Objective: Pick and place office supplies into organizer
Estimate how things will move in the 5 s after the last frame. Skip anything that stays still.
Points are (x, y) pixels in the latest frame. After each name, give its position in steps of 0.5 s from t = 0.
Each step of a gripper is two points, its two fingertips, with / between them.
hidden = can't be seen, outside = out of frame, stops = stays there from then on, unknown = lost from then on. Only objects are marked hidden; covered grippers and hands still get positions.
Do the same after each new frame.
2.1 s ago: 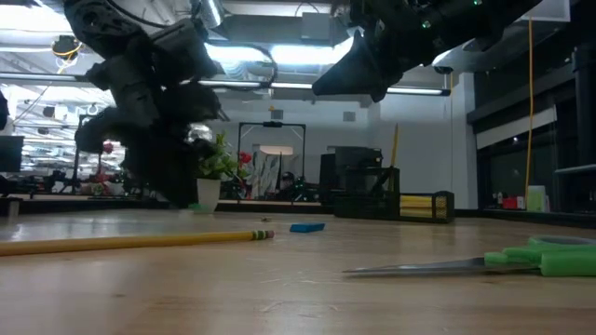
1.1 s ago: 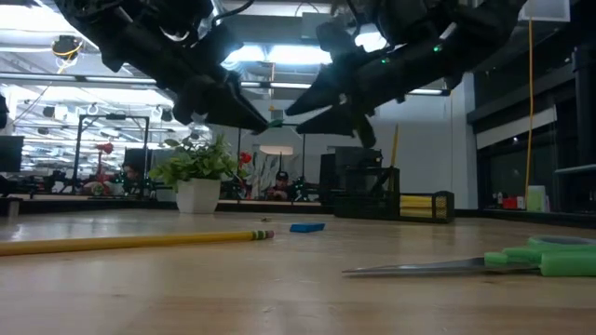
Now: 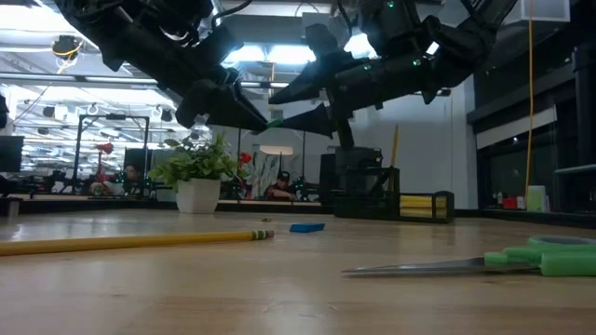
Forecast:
green eraser: (273, 123) (274, 118) (275, 118) (274, 120) (272, 121) (268, 122) (272, 115) (302, 132) (338, 164) (355, 175) (362, 188)
robot's left gripper: (266, 125)/(265, 128) (271, 117)/(270, 121) (271, 117)/(270, 120) (271, 118)/(270, 121) (266, 124)/(264, 130) (252, 121)/(250, 127) (234, 95)/(231, 95) (222, 99)/(218, 95) (217, 98)/(210, 93) stops
robot's right gripper: (270, 103)/(280, 124) (268, 106)/(279, 127) (270, 110)/(277, 124) (274, 116)/(275, 118) (274, 117)/(275, 119) (274, 118)/(275, 120) (278, 112)/(279, 114) (308, 129)/(309, 129) (339, 159)/(341, 159) (358, 171)/(359, 171) (364, 183)/(365, 183)

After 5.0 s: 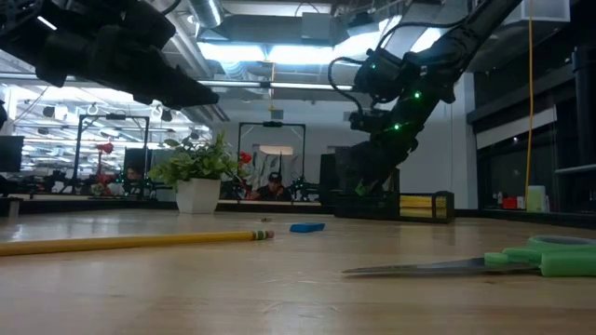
robot's left gripper: (218, 99)/(211, 94) (218, 101)/(213, 96) (218, 101)/(213, 96) (218, 101)/(213, 96) (218, 101)/(213, 96) (222, 89)/(217, 83) (224, 80)/(219, 76) (227, 69)/(222, 63) (227, 69)/(222, 63) (226, 70)/(222, 64) (225, 79)/(220, 71)
robot's right gripper: (364, 183)/(365, 183) (365, 189)/(366, 189) (365, 190)/(368, 188) (356, 181)/(359, 180) (343, 149)/(343, 149) (374, 116)/(374, 116) (498, 143)/(498, 144) outside outside outside outside

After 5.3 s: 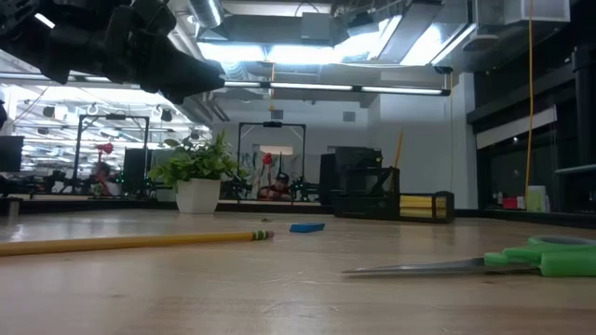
black pen: hidden hidden hidden hidden hidden (577, 74) (510, 69) (462, 97) (432, 96) (409, 91) (385, 89)
robot's right gripper: outside outside outside outside outside (583, 87)/(583, 89) (490, 65)/(491, 67) (442, 74)/(445, 75) (416, 71)/(419, 71) (400, 68)/(403, 68) (363, 71)/(366, 71)

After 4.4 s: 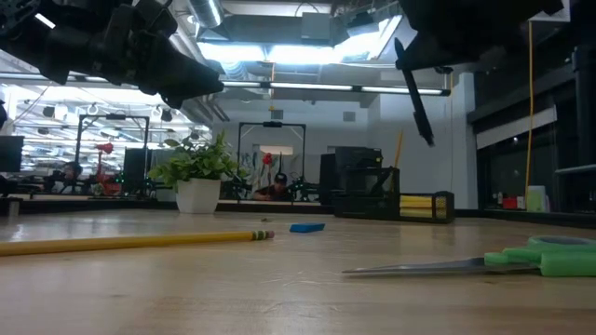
black pen: (414, 92) (389, 88) (363, 93) (324, 97) (310, 105) (311, 110) (316, 113) (338, 107) (371, 97) (376, 101) (368, 122)
robot's left gripper: (223, 87)/(218, 78) (223, 87)/(218, 79) (222, 90)/(217, 83) (222, 91)/(217, 83) (218, 101)/(213, 94) (216, 108)/(211, 101) (216, 108)/(211, 101) (215, 109)/(210, 102) (216, 108)/(211, 101) stops
robot's right gripper: (403, 70)/(406, 70) (373, 66)/(376, 67) (353, 70)/(356, 69) (313, 81)/(315, 81) (302, 91)/(304, 92) (305, 99)/(308, 99) (301, 98)/(303, 99) (330, 91)/(332, 92) (364, 80)/(366, 80) (370, 83)/(371, 84) (363, 109)/(365, 109)

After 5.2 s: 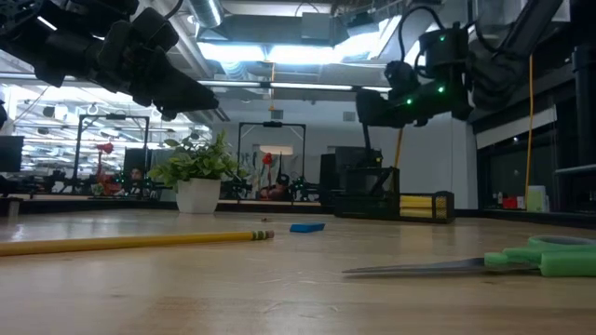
black pen: (365, 130) (366, 147) (373, 176) (375, 182) stops
robot's left gripper: (218, 104)/(213, 97) (218, 111)/(214, 104) (223, 118)/(220, 112) (226, 116)/(223, 110) (228, 91)/(221, 81) (189, 93)/(181, 83) (150, 74)/(141, 60) (118, 160)/(114, 150) (129, 183)/(127, 178) (119, 222)/(119, 222) (109, 243)/(105, 248)
robot's right gripper: (360, 119)/(362, 119) (359, 132)/(361, 132) (358, 132)/(363, 132) (356, 115)/(361, 116) (346, 50)/(346, 50) (358, 40)/(358, 40) (363, 44)/(362, 44) (369, 68)/(369, 69) (375, 84)/(375, 84) (378, 92)/(378, 92) (378, 92)/(378, 92)

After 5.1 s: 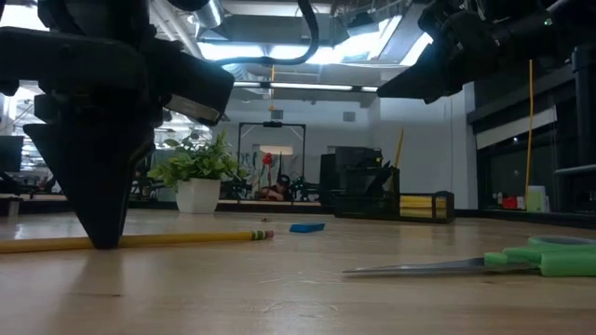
yellow pencil: (130, 241) (130, 240) (133, 239) (151, 224) (220, 143) (274, 49) (317, 36) (323, 31) (329, 25) stops
robot's left gripper: (109, 242)/(104, 247) (115, 241)/(108, 247) (114, 244)/(111, 246) (114, 243)/(113, 244) (198, 151)/(197, 151) (259, 61)/(259, 60) (314, 39)/(314, 38) (328, 30)/(328, 29) (332, 23)/(332, 22) stops
robot's right gripper: (378, 92)/(378, 92) (378, 92)/(378, 92) (379, 93)/(379, 94) (379, 93)/(379, 94) (379, 93)/(379, 94) (378, 71)/(377, 73) (376, 41)/(375, 43) (376, 2)/(370, 11) outside outside outside

